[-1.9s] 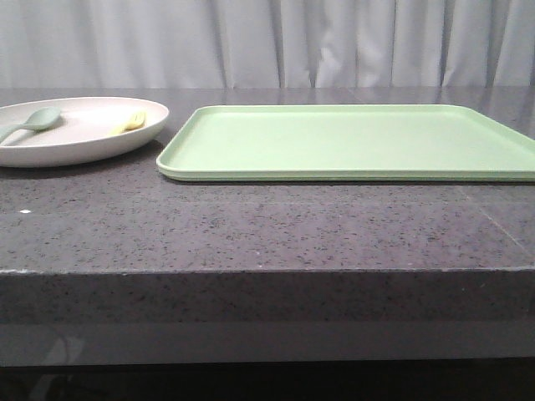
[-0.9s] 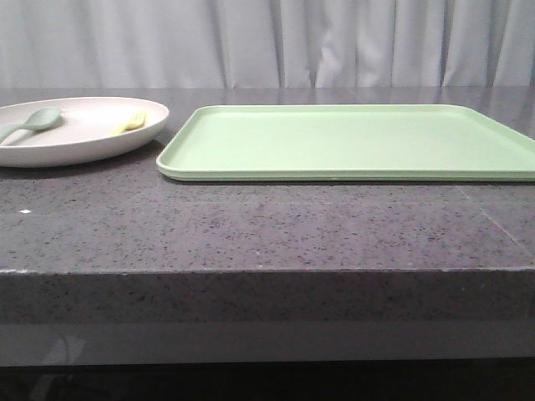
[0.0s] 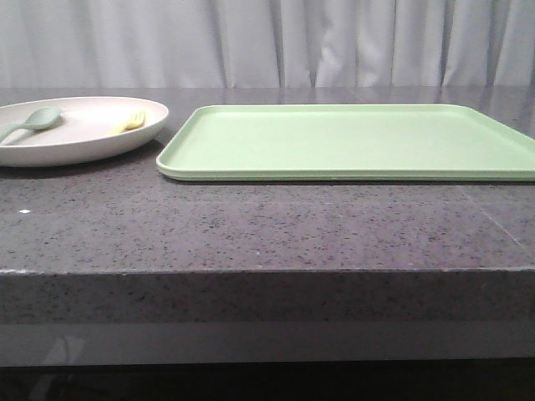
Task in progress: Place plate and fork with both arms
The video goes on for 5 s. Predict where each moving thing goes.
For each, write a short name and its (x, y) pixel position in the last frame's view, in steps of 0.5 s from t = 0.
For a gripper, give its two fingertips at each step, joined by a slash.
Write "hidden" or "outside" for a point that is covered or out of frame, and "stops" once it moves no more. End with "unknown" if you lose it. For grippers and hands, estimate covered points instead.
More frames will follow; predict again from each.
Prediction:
pale pink plate: (72, 131) (72, 131) (72, 131) (72, 131) (72, 131) (72, 131) (72, 131) (72, 129) (71, 116) (69, 102) (95, 77)
yellow fork: (126, 124) (126, 124) (126, 124) (126, 124) (126, 124) (126, 124) (126, 124) (126, 122) (127, 107) (128, 92) (157, 66)
grey-green spoon: (27, 125) (27, 125) (27, 125) (27, 125) (27, 125) (27, 125) (27, 125) (26, 123) (24, 111) (22, 99) (49, 74)

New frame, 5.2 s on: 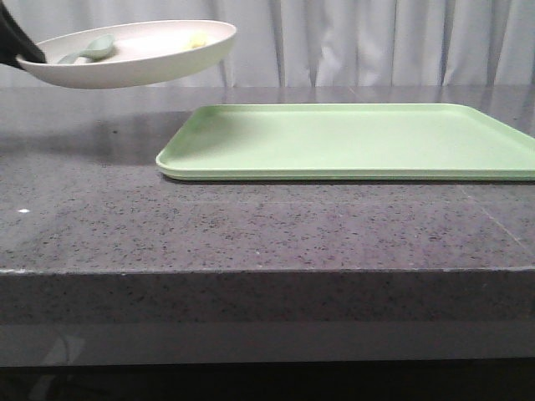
pale pink plate: (129, 54) (248, 17) (314, 96) (313, 108) (312, 120) (312, 125) stops
yellow fork: (195, 44) (308, 5) (362, 95) (360, 108) (358, 120) (357, 125) stops
grey-green spoon: (86, 52) (206, 12) (262, 90) (262, 102) (262, 114) (262, 119) stops
robot's left gripper: (31, 33)/(33, 32) outside (210, 61)/(212, 60) (216, 86)/(218, 84) (215, 88)/(218, 86) (203, 79)/(225, 65) outside outside outside outside outside

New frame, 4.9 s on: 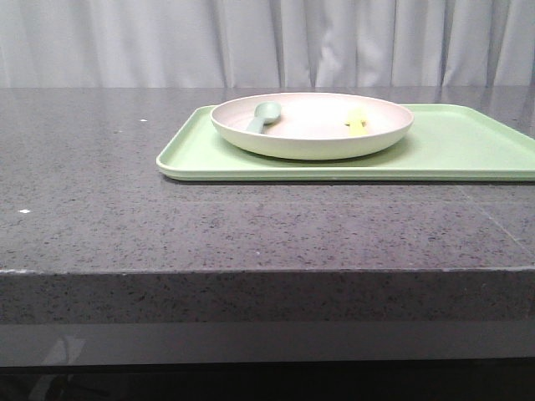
yellow fork: (357, 125) (357, 125) (357, 125) (357, 125) (357, 125) (357, 125) (357, 125) (357, 125) (361, 117) (416, 106) (483, 95)
robot's right gripper: outside outside outside (350, 28)/(384, 33) (326, 72)/(360, 76) (341, 93)/(373, 96) (337, 109)/(369, 112) (340, 111)/(361, 114) (348, 109)/(358, 110) (349, 32)/(358, 34) (460, 63)/(470, 64)

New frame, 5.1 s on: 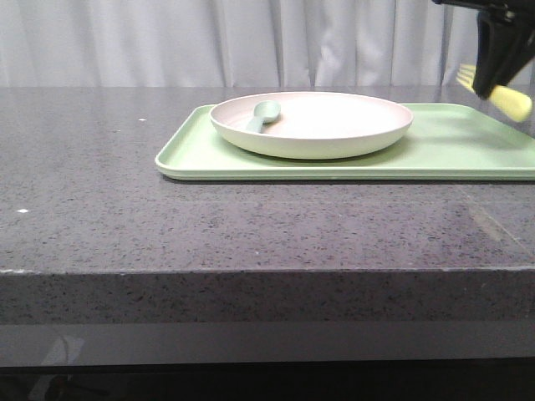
yellow fork: (495, 93) (487, 116) (470, 141) stops
robot's right gripper: (470, 81)/(480, 83) (458, 100)/(465, 105) (448, 119)/(469, 132) (466, 79)/(492, 91) (532, 13)/outside outside outside outside stops

